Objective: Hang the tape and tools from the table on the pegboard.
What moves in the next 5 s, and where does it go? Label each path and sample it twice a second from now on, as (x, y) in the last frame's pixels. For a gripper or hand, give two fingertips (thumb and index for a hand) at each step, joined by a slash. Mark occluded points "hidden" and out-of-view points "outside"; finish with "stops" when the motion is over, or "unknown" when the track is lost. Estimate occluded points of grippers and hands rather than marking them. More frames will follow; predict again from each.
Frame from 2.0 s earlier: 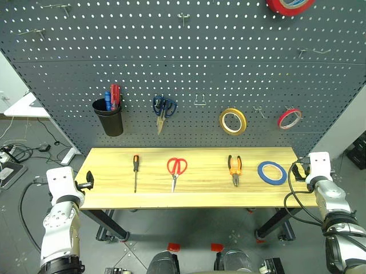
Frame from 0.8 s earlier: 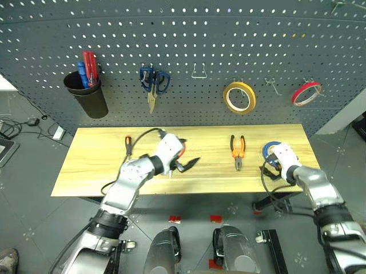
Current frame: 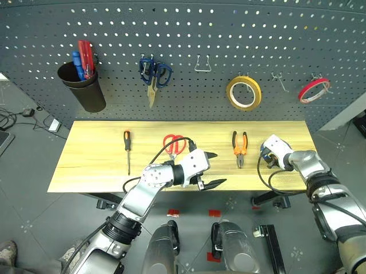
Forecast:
blue tape roll: (275, 152) (282, 138) (289, 98) (272, 85) (271, 90) stops
orange-handled pliers: (240, 148) (241, 148) (238, 148) (238, 148) (237, 147) (239, 147) (238, 146) (235, 138) (218, 103) (201, 68) (187, 29)
left gripper: (218, 155)/(227, 179) (224, 126)/(238, 148) (229, 101)/(248, 120) (220, 113)/(236, 132) (191, 153)/(199, 175) (187, 162)/(192, 186) (189, 163)/(194, 187) (188, 160)/(194, 183) (173, 146)/(185, 167) (159, 133)/(175, 151) (149, 115)/(171, 129)
right gripper: (268, 164)/(274, 158) (269, 151)/(274, 148) (273, 114)/(279, 110) (257, 110)/(276, 99) (233, 141)/(255, 138) (230, 149)/(248, 148) (233, 151)/(244, 151) (231, 146)/(239, 145) (213, 114)/(225, 110) (194, 81)/(211, 75) (177, 41)/(198, 31)

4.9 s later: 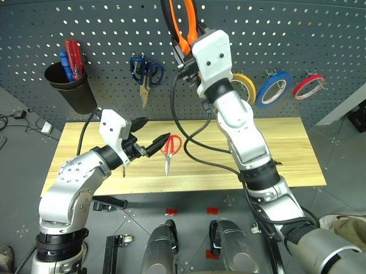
orange-handled pliers: (186, 32) (188, 19) (194, 38) (203, 50) (204, 52) (201, 51) (202, 52) (203, 52) (201, 52) (197, 52) (196, 52)
red-handled scissors: (169, 151) (168, 151) (169, 151) (172, 150) (172, 150) (171, 150) (171, 150) (172, 150) (160, 128) (146, 100) (165, 100)
left gripper: (149, 118)/(170, 133) (150, 100)/(172, 113) (156, 102)/(177, 116) (158, 107)/(180, 119) (146, 132)/(174, 140) (152, 156)/(178, 161) (161, 160)/(174, 162) (165, 160)/(170, 161) (152, 141)/(157, 142) (134, 117)/(140, 118) (131, 108)/(143, 112)
right gripper: (177, 44)/(198, 34) (180, 29)/(200, 21) (189, 50)/(208, 39) (193, 67)/(209, 60) (190, 109)/(212, 102) (194, 148)/(212, 134) (196, 158)/(212, 142) (198, 154)/(214, 137) (192, 152)/(208, 130) (184, 150)/(201, 124) (175, 142)/(195, 115)

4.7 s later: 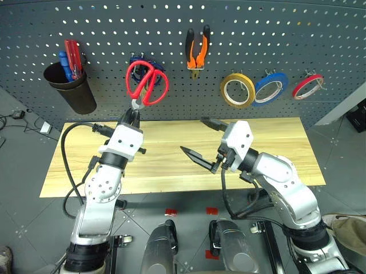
blue tape roll: (269, 89) (270, 89) (270, 88) (268, 88) (266, 86) (276, 77) (281, 72) (280, 71) (282, 69) (283, 69) (286, 69)
orange-handled pliers: (197, 52) (195, 52) (194, 51) (193, 52) (191, 49) (193, 37) (194, 28) (193, 27) (193, 25) stops
red-handled scissors: (144, 91) (179, 106) (207, 119) (209, 124) (209, 126) (211, 119) (212, 117) (211, 119) (190, 144) (180, 156) (179, 153)
black and orange screwdriver: (122, 151) (121, 151) (120, 152) (119, 152) (117, 151) (116, 145) (114, 141) stops
left gripper: (132, 108)/(138, 110) (131, 108)/(146, 114) (134, 110)/(156, 122) (151, 123)/(170, 139) (159, 139)/(174, 156) (154, 136)/(169, 154) (154, 138)/(169, 156) (158, 144)/(172, 163) (159, 152)/(171, 173) (160, 151)/(172, 172) (159, 152)/(174, 172)
right gripper: (180, 146)/(201, 119) (171, 139)/(192, 112) (167, 137)/(187, 110) (178, 153)/(196, 131) (190, 158)/(206, 142) (200, 143)/(215, 129) (209, 134)/(220, 122) (214, 131)/(219, 123) (201, 151)/(202, 147) (196, 162)/(191, 153) (199, 167)/(193, 150)

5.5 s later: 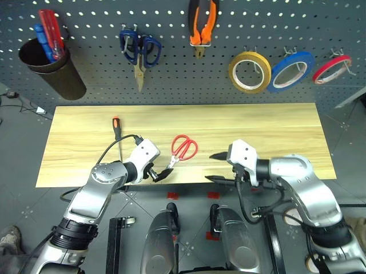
blue tape roll: (290, 71) (284, 71) (284, 72) (284, 73) (285, 78) (300, 97) (315, 115) (280, 89) (269, 86) (271, 83) (274, 78)
orange-handled pliers: (202, 24) (198, 26) (198, 27) (196, 28) (195, 31) (196, 38) (196, 45) (196, 45) (196, 47) (196, 44) (195, 37)
red-handled scissors: (181, 152) (180, 153) (182, 153) (178, 145) (166, 123) (152, 101) (138, 79) (139, 78) (141, 78) (140, 75) (137, 71)
black and orange screwdriver: (118, 138) (116, 139) (116, 140) (116, 140) (114, 141) (115, 144) (116, 148) (116, 148) (118, 148) (118, 146) (116, 144)
left gripper: (154, 152)/(173, 168) (162, 160)/(179, 172) (166, 160)/(176, 164) (166, 152)/(171, 155) (157, 131)/(164, 135) (142, 111)/(151, 116) (127, 91)/(138, 96) (123, 97)/(143, 105) (110, 123)/(139, 129) (100, 141)/(130, 143) (101, 141)/(125, 141)
right gripper: (205, 176)/(209, 157) (191, 196)/(198, 174) (192, 191)/(198, 170) (191, 186)/(197, 164) (189, 178)/(197, 155) (189, 176)/(197, 153) (189, 173)/(196, 150) (188, 170)/(195, 147) (186, 171)/(194, 148) (179, 171)/(186, 149) (170, 172)/(177, 149)
human hand: outside outside outside outside (299, 64)/(288, 56) (315, 80)/(304, 73) (331, 96)/(319, 90) (309, 75)/(298, 65) outside outside outside

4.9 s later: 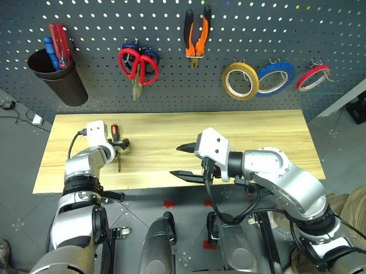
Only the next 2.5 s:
blue tape roll: (273, 79) (277, 77) (265, 87) (254, 94) stops
orange-handled pliers: (196, 38) (193, 35) (187, 51) (188, 61) (187, 63) (185, 63)
red-handled scissors: (138, 71) (133, 70) (134, 82) (138, 88) (138, 90) (136, 91)
black and orange screwdriver: (117, 144) (113, 144) (99, 132) (22, 37) (30, 18) hidden
left gripper: (99, 141)/(127, 142) (110, 140)/(116, 141) (98, 129)/(104, 131) (17, 32)/(28, 32) (23, 7)/(37, 6) (22, 28)/(61, 32)
right gripper: (169, 172)/(176, 148) (175, 172)/(181, 149) (189, 164)/(196, 143) (181, 145)/(191, 126) (175, 135)/(188, 117) (171, 137)/(183, 118)

